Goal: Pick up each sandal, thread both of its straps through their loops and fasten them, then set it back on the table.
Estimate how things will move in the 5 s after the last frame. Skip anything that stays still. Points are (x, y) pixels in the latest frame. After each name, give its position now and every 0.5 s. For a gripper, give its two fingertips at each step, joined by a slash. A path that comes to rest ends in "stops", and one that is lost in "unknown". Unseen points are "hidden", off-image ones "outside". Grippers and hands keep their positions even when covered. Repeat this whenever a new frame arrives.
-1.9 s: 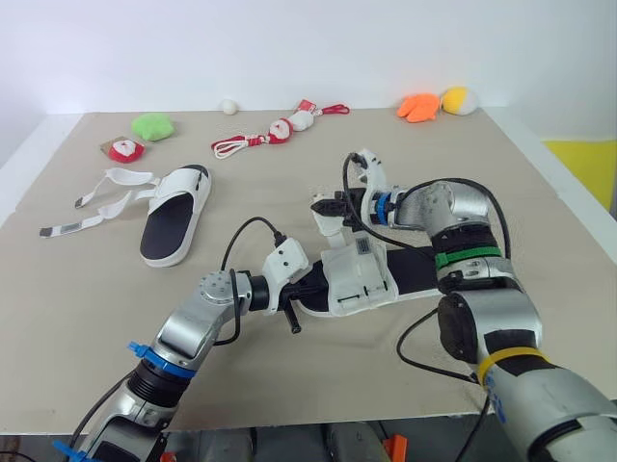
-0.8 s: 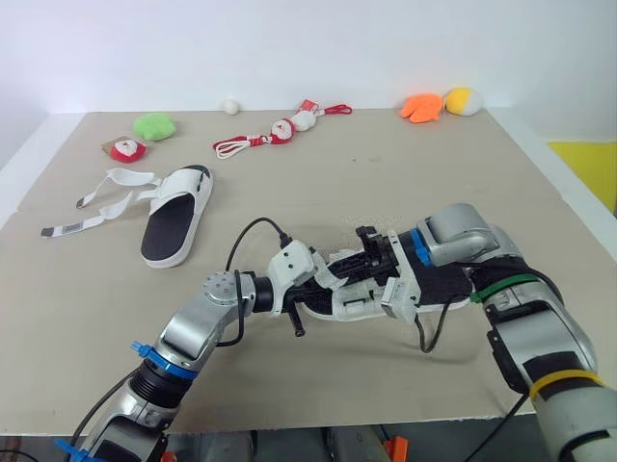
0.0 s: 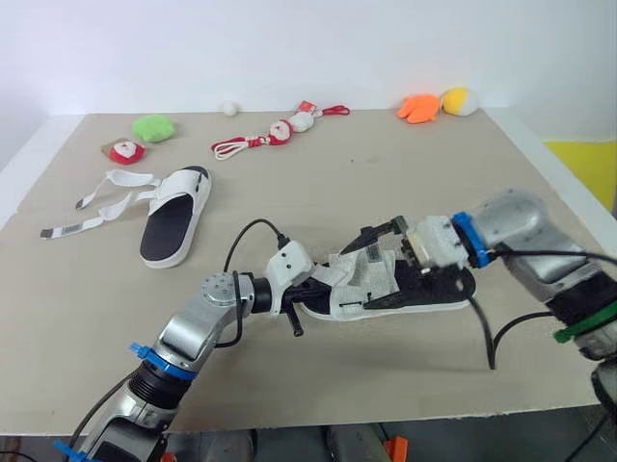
right gripper: (362, 306)/(338, 254) (326, 267)/(334, 244) (328, 305)/(336, 277) (319, 295)/(328, 273) (310, 286)/(320, 268) (311, 265)/(326, 249) (314, 289)/(327, 264) (319, 284)/(324, 269) (318, 266)/(331, 245) (319, 270)/(322, 262) (315, 256)/(318, 251)

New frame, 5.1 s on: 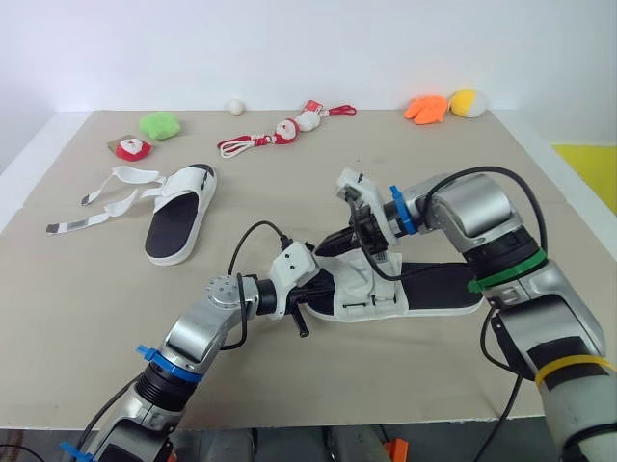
right gripper: (314, 253)/(317, 249) (325, 280)/(326, 275) (338, 332)/(337, 327) (369, 371)/(358, 351) (375, 374)/(355, 336) (355, 357)/(347, 336) (335, 340)/(339, 336) (338, 308)/(342, 305) (341, 276)/(344, 273) (344, 284)/(347, 280) (346, 297)/(350, 294)

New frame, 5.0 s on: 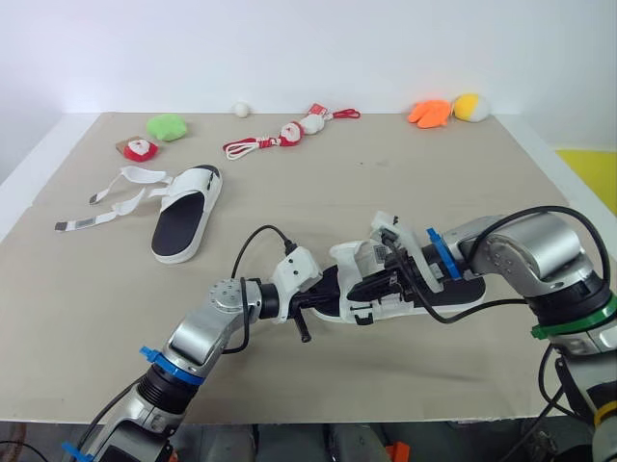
right gripper: (346, 297)/(350, 294) (351, 307)/(360, 277) (347, 278)/(350, 274) (350, 299)/(354, 295) (377, 312)/(368, 275) (394, 327)/(377, 286) (384, 336)/(366, 321) (367, 345)/(356, 336) (373, 376)/(371, 372) (357, 364)/(356, 358) (330, 264)/(328, 257)

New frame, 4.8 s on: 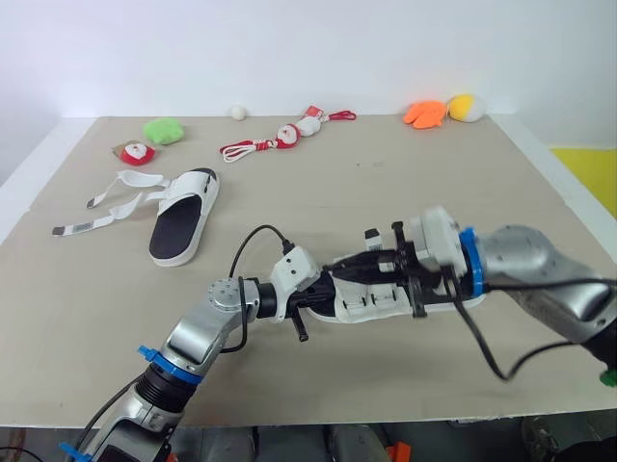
black and white strap sandal: (393, 287) (393, 285) (393, 283) (393, 282) (392, 280) (394, 278) (394, 281) (388, 286) (393, 257) (462, 233) (486, 228)
left gripper: (336, 294)/(338, 298) (336, 292)/(338, 297) (337, 291)/(339, 296) (339, 291)/(341, 296) (341, 291)/(343, 296) (341, 291)/(343, 295) (337, 284)/(343, 294) (313, 260)/(336, 293) (320, 240)/(344, 276) (321, 227)/(348, 262) (320, 220)/(348, 254)
right gripper: (329, 275)/(326, 268) (331, 248)/(331, 242) (335, 237)/(337, 232) (340, 238)/(343, 233) (346, 239)/(350, 233) (345, 228)/(366, 206) (405, 260)/(399, 252) (381, 273)/(373, 266) (385, 249)/(378, 243) (465, 217)/(466, 210) (489, 201)/(493, 183)

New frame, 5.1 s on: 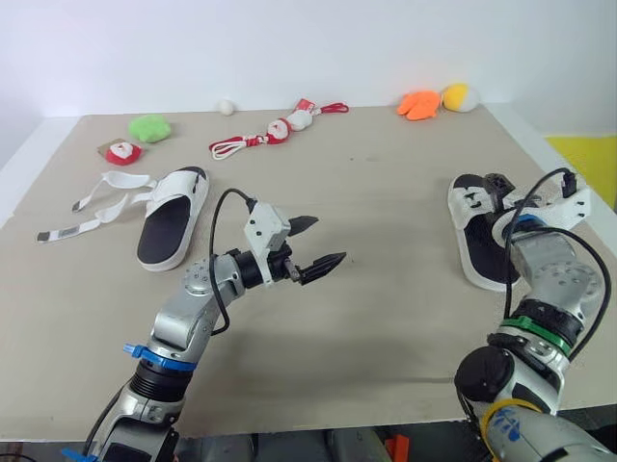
black and white strap sandal: (487, 229) (468, 231) (467, 231) (469, 231) stops
black and white strap sandal: (174, 213) (174, 213) (174, 213) (174, 213) (174, 213) (177, 210) (254, 238) (286, 263) (301, 273) stops
left gripper: (319, 219)/(347, 253) (310, 216)/(339, 248) (278, 192)/(308, 223) (219, 181)/(246, 209) (160, 171)/(183, 195) (183, 184)/(187, 192) (268, 219)/(264, 227) (300, 253)/(294, 258) (315, 266)/(298, 275) (278, 232)/(274, 278) (258, 223)/(278, 258)
right gripper: (489, 199)/(492, 178) (441, 208)/(455, 207) (409, 205)/(429, 193) (365, 200)/(384, 172) (321, 195)/(339, 151) (317, 193)/(336, 149) (343, 210)/(354, 167) (363, 247)/(370, 205) (371, 262)/(377, 222) (371, 254)/(374, 246) (359, 276)/(360, 271)

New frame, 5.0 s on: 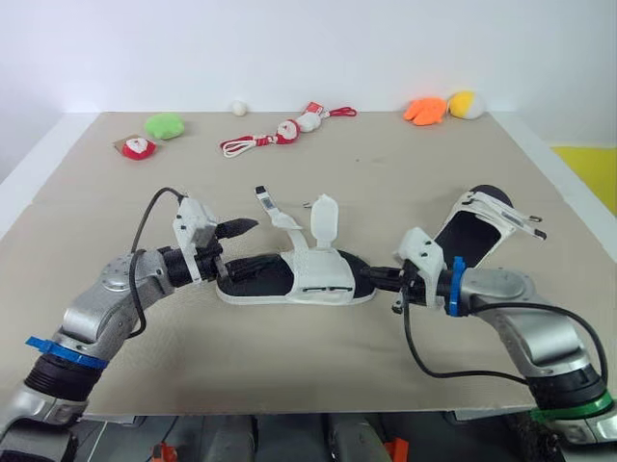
left gripper: (258, 223)/(278, 258) (263, 225)/(288, 239) (288, 228)/(285, 233) (295, 200)/(280, 221) (295, 202)/(279, 221) (290, 201)/(279, 216) (292, 192)/(288, 200) (298, 199)/(298, 203) (307, 264)/(303, 274) (289, 247)/(282, 286) (255, 238)/(268, 286)
right gripper: (359, 276)/(360, 271) (349, 273)/(351, 269) (348, 274)/(350, 269) (344, 275)/(346, 270) (343, 275)/(344, 270) stops

